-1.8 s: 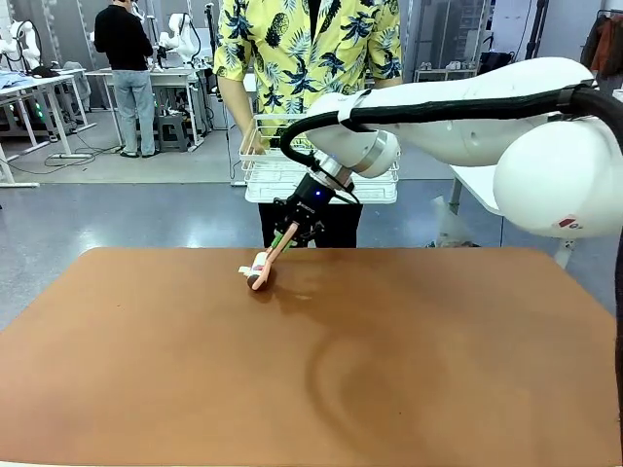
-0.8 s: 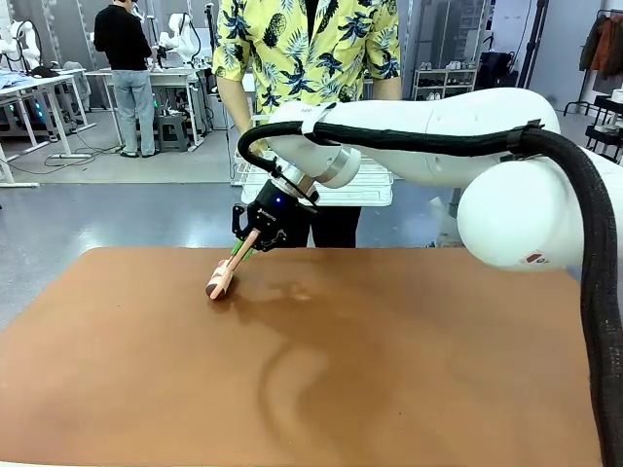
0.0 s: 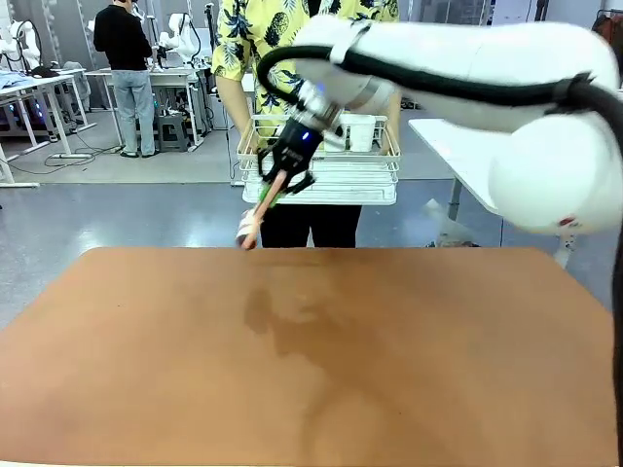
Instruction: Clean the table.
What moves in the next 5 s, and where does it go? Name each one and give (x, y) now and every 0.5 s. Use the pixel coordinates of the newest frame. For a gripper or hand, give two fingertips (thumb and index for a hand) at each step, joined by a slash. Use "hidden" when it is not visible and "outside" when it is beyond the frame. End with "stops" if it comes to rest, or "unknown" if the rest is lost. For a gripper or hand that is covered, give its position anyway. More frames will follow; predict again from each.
pink lint roller: (255, 220) (368, 193) (449, 192) (520, 211) (534, 222) (533, 227) stops
white wire dish rack: (319, 164) (319, 163) (317, 161) (308, 158) (304, 158) (305, 168) (321, 201) (319, 230) (312, 261) (308, 272) (308, 273)
hand on the left: (260, 152)/(244, 158) (259, 151)/(244, 158) (256, 147)/(242, 153) (244, 144)/(233, 153) (237, 144)/(227, 153) (236, 154)/(226, 164) (240, 183)/(229, 195) (229, 204)/(216, 219) (216, 223)/(204, 238) (211, 231)/(199, 245) (223, 221)/(214, 234)
hand on the right: (384, 152)/(394, 160) (383, 150)/(393, 159) (382, 146)/(392, 155) (376, 144)/(386, 155) (372, 141)/(382, 153) (374, 150)/(385, 161) (392, 185)/(407, 194) (397, 214)/(416, 221) (397, 240)/(415, 248) (401, 242)/(417, 253) (403, 227)/(415, 239)
robot's right gripper: (268, 207)/(260, 202) (386, 174)/(377, 172) (468, 171)/(458, 171) (548, 187)/(536, 187) (558, 212)/(548, 212) stops

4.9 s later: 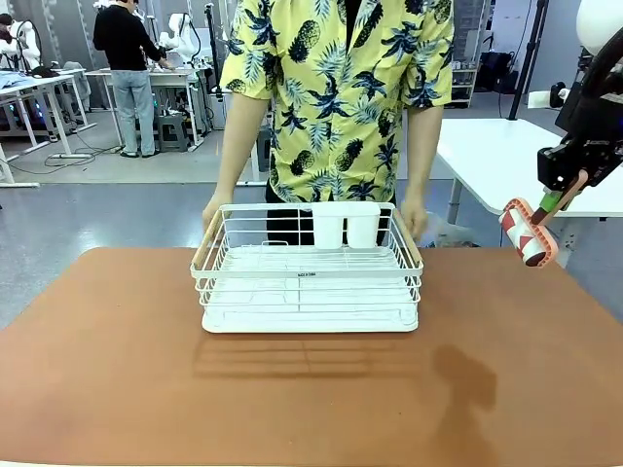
pink lint roller: (533, 227) (533, 227) (533, 227) (533, 227) (533, 227) (530, 230) (509, 209) (504, 221) (499, 232) (493, 247) (489, 262)
hand on the left: (217, 221)/(207, 234) (247, 220)/(239, 232) (261, 218)/(255, 229) (246, 214)/(237, 226) (234, 213)/(223, 224) (250, 214)/(242, 227) (263, 216)/(256, 229) (260, 216)/(254, 229) (258, 217)/(252, 229) (254, 217)/(249, 229) (251, 216)/(245, 229)
hand on the right: (404, 228)/(417, 239) (400, 225)/(411, 236) (387, 218)/(395, 229) (353, 209)/(358, 221) (328, 209)/(334, 221) (357, 210)/(363, 222) (360, 210)/(366, 222) (359, 210)/(365, 222) (357, 210)/(363, 222) (354, 210)/(360, 222) (349, 210)/(355, 222)
robot's right gripper: (558, 208)/(547, 208) (558, 208)/(547, 208) (558, 208)/(547, 208) (558, 208)/(547, 208) (558, 208)/(547, 208) (554, 208)/(541, 205) (528, 195)/(518, 189) (526, 201)/(518, 195) (515, 211)/(509, 205) (503, 242)/(499, 234) (501, 252)/(497, 245)

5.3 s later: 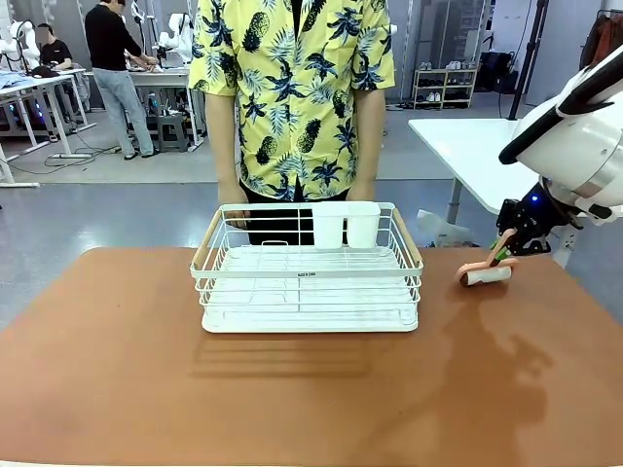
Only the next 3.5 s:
pink lint roller: (489, 268) (489, 270) (491, 274) (494, 282) (497, 290) stops
robot's right gripper: (499, 258)/(495, 250) (499, 260)/(495, 252) (506, 271)/(497, 254) (535, 288)/(513, 257) (545, 275)/(521, 245) stops

